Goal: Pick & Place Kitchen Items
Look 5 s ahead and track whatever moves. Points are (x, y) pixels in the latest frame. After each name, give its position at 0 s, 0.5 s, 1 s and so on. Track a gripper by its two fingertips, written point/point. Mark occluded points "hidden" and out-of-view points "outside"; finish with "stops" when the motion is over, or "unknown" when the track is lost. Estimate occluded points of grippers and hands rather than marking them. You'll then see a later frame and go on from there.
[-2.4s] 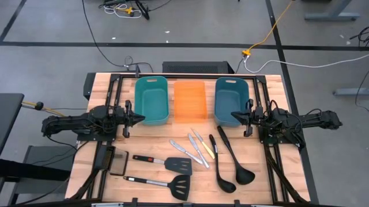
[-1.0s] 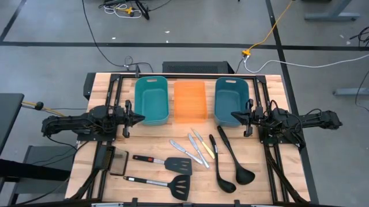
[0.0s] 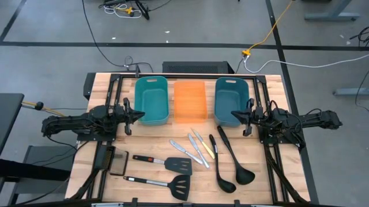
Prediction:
robot's left gripper: (145, 113)/(145, 114) (145, 113)/(145, 114) (145, 111)/(145, 112) (145, 111)/(145, 112) (145, 111)/(145, 112) (144, 114)/(144, 115) (142, 103)/(143, 108) (157, 114)/(157, 121) (154, 140)/(153, 147) (152, 153)/(150, 162) (149, 157)/(148, 166)

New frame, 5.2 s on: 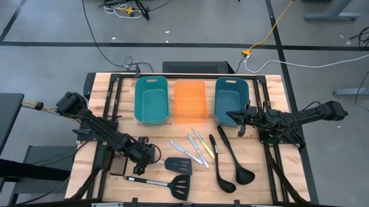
gray slotted spatula with red-banded handle: (167, 164) (167, 164) (168, 163) (156, 146) (144, 129) (134, 114) (128, 106) (144, 71) (150, 74) (145, 79) (146, 88)
robot's left gripper: (150, 154)/(149, 164) (152, 156)/(149, 165) (152, 158)/(151, 162) (153, 154)/(151, 159) (142, 130)/(141, 135) (130, 117)/(129, 122) (130, 107)/(130, 112) (126, 70)/(128, 75) (130, 65)/(129, 69) (125, 68)/(123, 71) (131, 74)/(128, 77)

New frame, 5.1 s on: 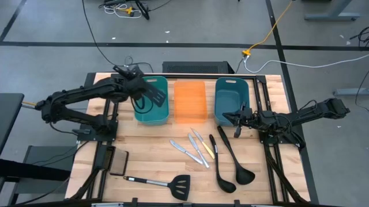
gray slotted spatula with red-banded handle: (147, 90) (148, 95) (150, 100) (152, 103) stops
robot's left gripper: (132, 75)/(129, 78) (139, 82)/(135, 85) (139, 86)/(136, 88) (142, 88)/(139, 90) (142, 87)/(138, 89) (141, 88)/(138, 90) (141, 81)/(135, 85) (139, 85)/(139, 90) (144, 101)/(144, 101) (138, 104)/(138, 104) (144, 108)/(144, 108)

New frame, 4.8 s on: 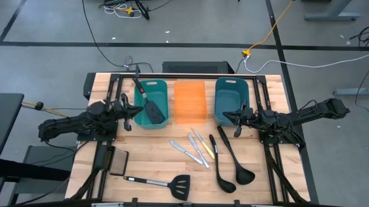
yellow-handled knife: (204, 144) (204, 144) (204, 144) (204, 144) (204, 144) (204, 144) (204, 143) (204, 143) (203, 143) (202, 144) (195, 143)
robot's right gripper: (222, 113)/(222, 113) (212, 117)/(212, 117) (200, 140)/(201, 139) (201, 150)/(204, 146) (205, 151)/(208, 148) (205, 154)/(208, 151) (206, 154)/(208, 150) (202, 155)/(204, 151) (204, 154)/(207, 150) (206, 158)/(209, 155) (206, 156)/(208, 154)

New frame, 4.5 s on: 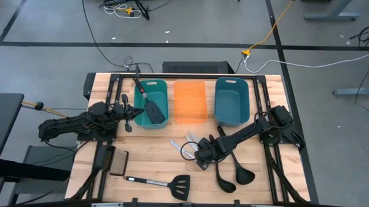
yellow-handled knife: (202, 144) (195, 143) (189, 141) (204, 125) (215, 113) (219, 106) (223, 100) (218, 95) (202, 90) (186, 86) (188, 96)
robot's right gripper: (206, 158)/(209, 155) (206, 156)/(208, 154) (200, 151)/(201, 148) (200, 134)/(200, 130) (220, 122)/(220, 119) (227, 117)/(227, 115) (231, 113)/(231, 111) (219, 93)/(221, 91) (198, 95)/(200, 93) (195, 101)/(197, 100) (193, 108)/(195, 107)

